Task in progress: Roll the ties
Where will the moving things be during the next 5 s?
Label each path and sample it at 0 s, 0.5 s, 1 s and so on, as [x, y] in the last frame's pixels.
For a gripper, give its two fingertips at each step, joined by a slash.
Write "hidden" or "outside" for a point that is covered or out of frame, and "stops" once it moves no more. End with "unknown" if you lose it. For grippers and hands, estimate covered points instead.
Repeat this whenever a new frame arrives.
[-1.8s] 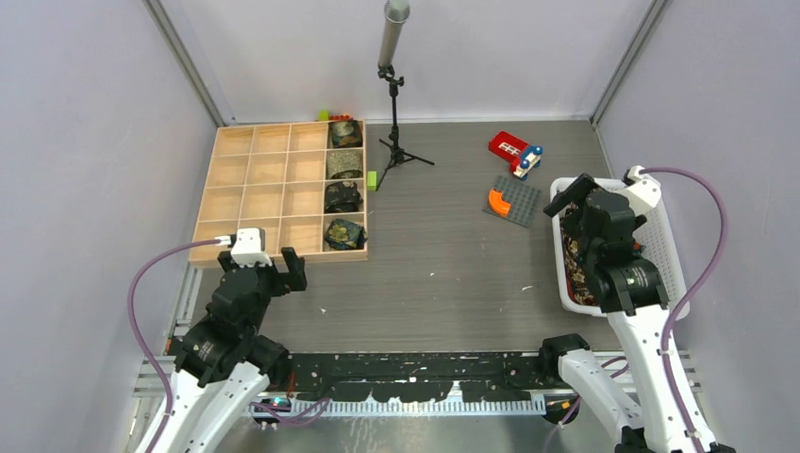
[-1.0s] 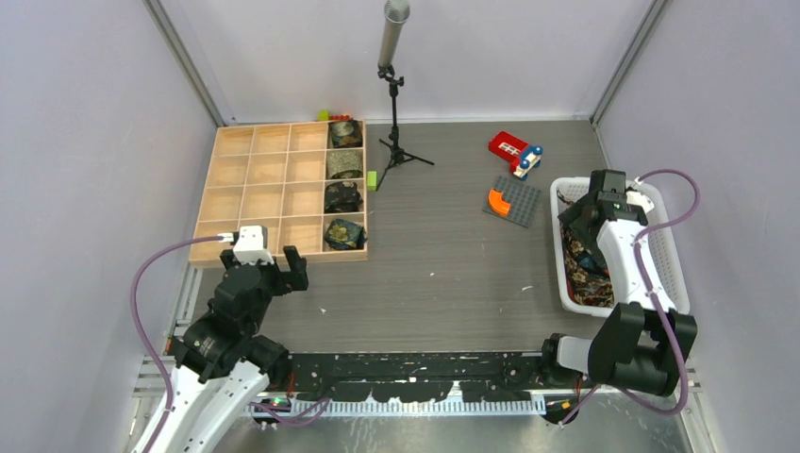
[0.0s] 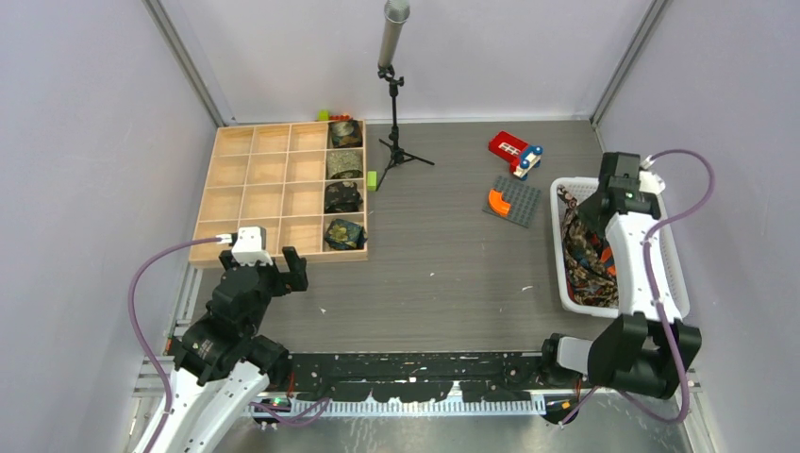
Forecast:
brown floral tie: [582, 257] [523, 220] [463, 183] [434, 227] [438, 272] [438, 272] [438, 272] [438, 272] [424, 264] [399, 249] [375, 238]
robot's left gripper: [263, 259]/[304, 257] [263, 259]/[304, 257] [263, 259]/[304, 257] [262, 259]/[303, 257] [277, 257]/[318, 257] [309, 277]/[338, 272] [337, 276]/[358, 272] [359, 268]/[362, 268] [356, 233]/[357, 232] [356, 205]/[357, 205] [361, 161]/[362, 161]
robot's right gripper: [586, 221]/[587, 222] [587, 169]/[588, 170] [495, 146]/[496, 146] [449, 203]/[457, 206] [495, 249]/[530, 265] [465, 279]/[496, 289] [457, 285]/[489, 292] [461, 289]/[492, 295] [454, 295]/[484, 300] [432, 264]/[462, 269] [424, 233]/[453, 232]

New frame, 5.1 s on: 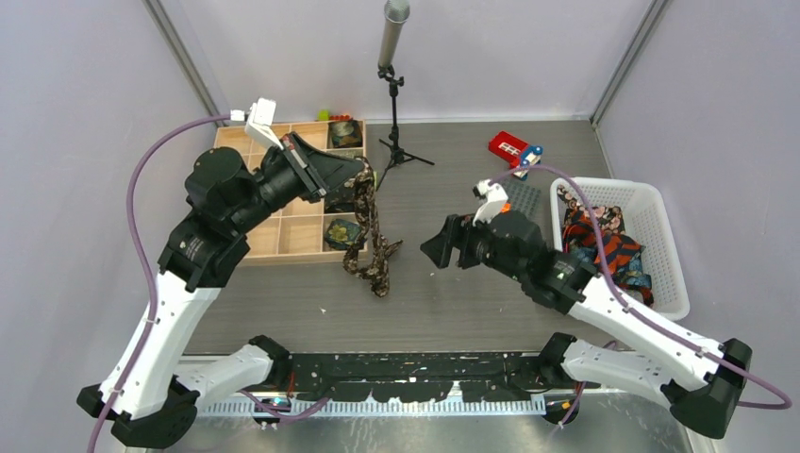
brown floral tie: [369, 235] [376, 241] [376, 241] [380, 242] [407, 255] [413, 307] [402, 307] [398, 307] [398, 307] [398, 307] [401, 301]
robot's left gripper: [361, 162]/[362, 162] [359, 165]/[359, 165] [357, 164]/[357, 164] [345, 164]/[346, 164] [300, 203]/[301, 203] [289, 287]/[290, 287] [279, 291]/[290, 286] [279, 282]/[310, 275] [332, 295]/[359, 308] [357, 288]/[379, 311] [365, 289]/[387, 311]
robot's right gripper: [421, 247]/[448, 242] [380, 302]/[405, 288] [384, 279]/[394, 277] [396, 271]/[397, 271] [459, 255]/[460, 255] [437, 307]/[439, 306] [422, 286]/[433, 281] [440, 281]/[464, 281] [439, 308]/[460, 320] [428, 309]/[442, 323] [474, 279]/[484, 295]

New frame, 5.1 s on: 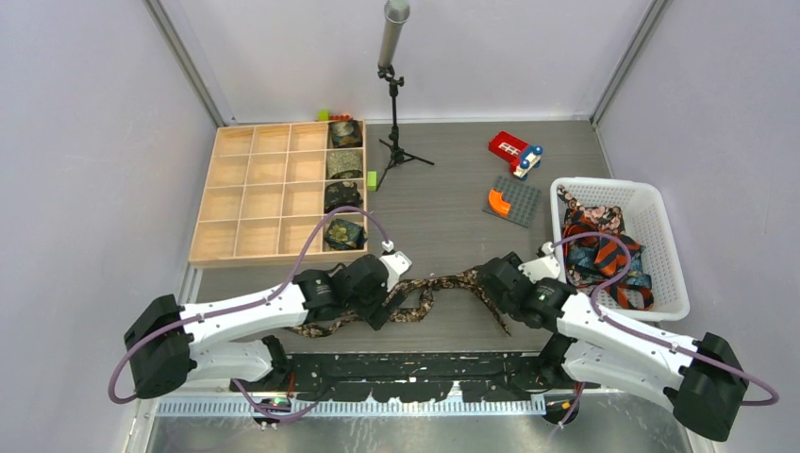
brown floral tie: [402, 299] [402, 299] [402, 299] [406, 295] [408, 292] [410, 289] [412, 285] [415, 308] [415, 304] [416, 298] [410, 302]
robot's left gripper: [368, 291]/[389, 313] [372, 284]/[393, 307] [364, 290]/[390, 315] [369, 298]/[394, 325] [386, 286]/[408, 313] [398, 281]/[400, 283] [393, 301]/[394, 302] [390, 330]/[391, 330] [387, 329]/[388, 328] [388, 322]/[390, 321] [367, 316]/[387, 303]
robot's right gripper: [480, 275]/[493, 291] [465, 270]/[479, 298] [467, 274]/[473, 288] [486, 268]/[486, 269] [490, 258]/[490, 259] [492, 246]/[492, 247] [500, 244]/[500, 244] [494, 279]/[495, 280] [475, 261]/[493, 269] [464, 235]/[493, 239] [462, 261]/[485, 267]

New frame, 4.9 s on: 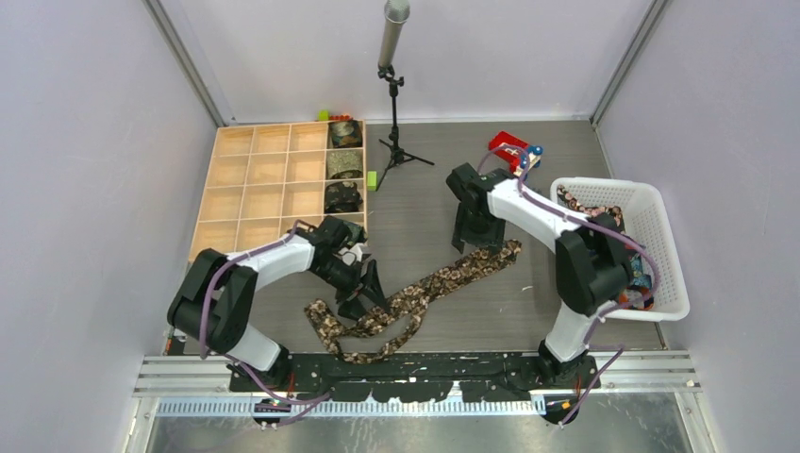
brown floral tie: [410, 302] [410, 302] [418, 290] [418, 287] stops
robot's left gripper: [372, 321]/[389, 309] [330, 295]/[355, 289] [303, 291]/[328, 283] [291, 294]/[315, 284] [336, 283]/[357, 288] [382, 315]/[397, 327] [399, 318]/[409, 328] [399, 309]/[411, 320] [406, 310]/[407, 310] [411, 304]/[412, 304] [400, 284]/[402, 283]
robot's right gripper: [464, 252]/[489, 257] [454, 266]/[470, 271] [482, 247]/[495, 253] [464, 237]/[487, 242] [453, 258]/[475, 263] [493, 239]/[511, 251] [493, 246]/[512, 258] [494, 248]/[512, 259] [494, 248]/[512, 259] [490, 252]/[507, 262] [479, 258]/[496, 266]

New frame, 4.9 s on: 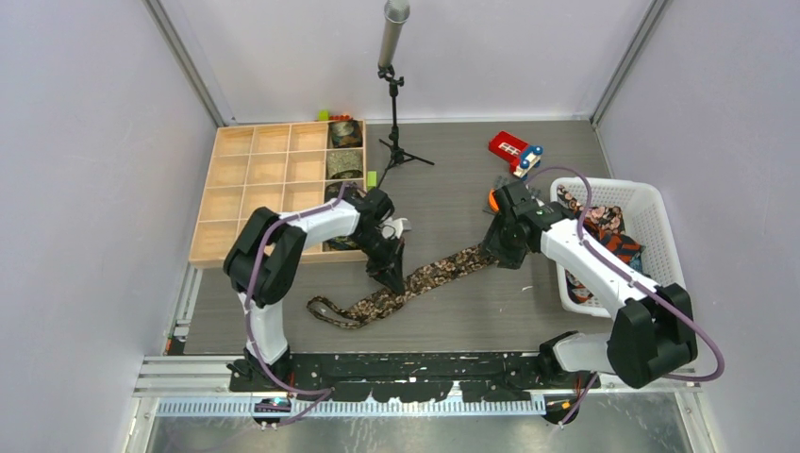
robot's left gripper: [403, 292]/[404, 292] [395, 272]/[403, 268] [354, 255]/[366, 254] [315, 304]/[327, 302] [302, 308]/[313, 303] [309, 309]/[310, 308] [293, 289]/[294, 289] [282, 293]/[287, 285] [277, 276]/[284, 269] [281, 271]/[288, 266] [280, 270]/[289, 264]
robot's right gripper: [482, 256]/[499, 265] [472, 262]/[488, 269] [431, 270]/[447, 273] [423, 280]/[432, 281] [427, 280]/[435, 281] [429, 278]/[437, 279] [428, 272]/[436, 273] [420, 268]/[430, 268] [362, 310]/[372, 307] [338, 304]/[347, 300] [332, 281]/[341, 278]

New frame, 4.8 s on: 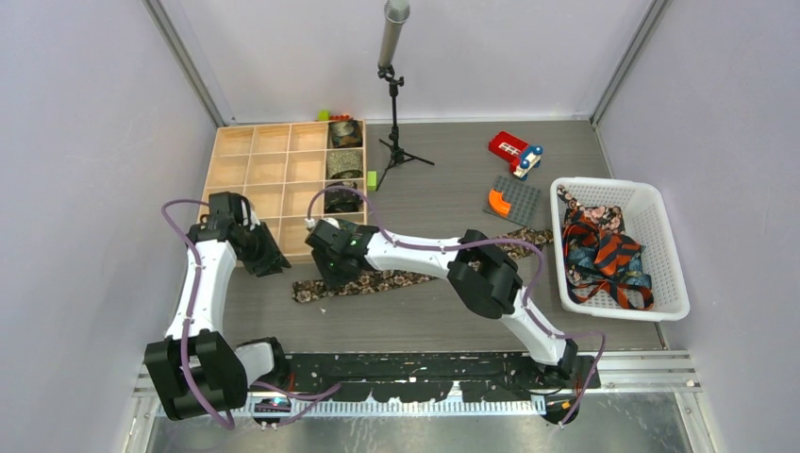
brown floral tie: [418, 269] [414, 270] [410, 270] [409, 270] [409, 270] [407, 269] [405, 269] stops
robot's left gripper: [282, 269]/[288, 264] [265, 272]/[287, 256] [273, 290]/[291, 272] [281, 298]/[295, 282] [287, 294]/[296, 283] [280, 291]/[282, 289] [273, 298]/[282, 283] [284, 295]/[290, 289] [278, 285]/[278, 284] [271, 297]/[272, 296] [256, 309]/[262, 289]
robot's right gripper: [329, 287]/[338, 284] [335, 277]/[343, 275] [372, 249]/[383, 247] [454, 254]/[464, 255] [458, 256]/[468, 257] [470, 253]/[480, 255] [479, 253]/[489, 255] [485, 256]/[494, 259] [489, 259]/[497, 262] [505, 259]/[511, 262] [503, 253]/[508, 257]

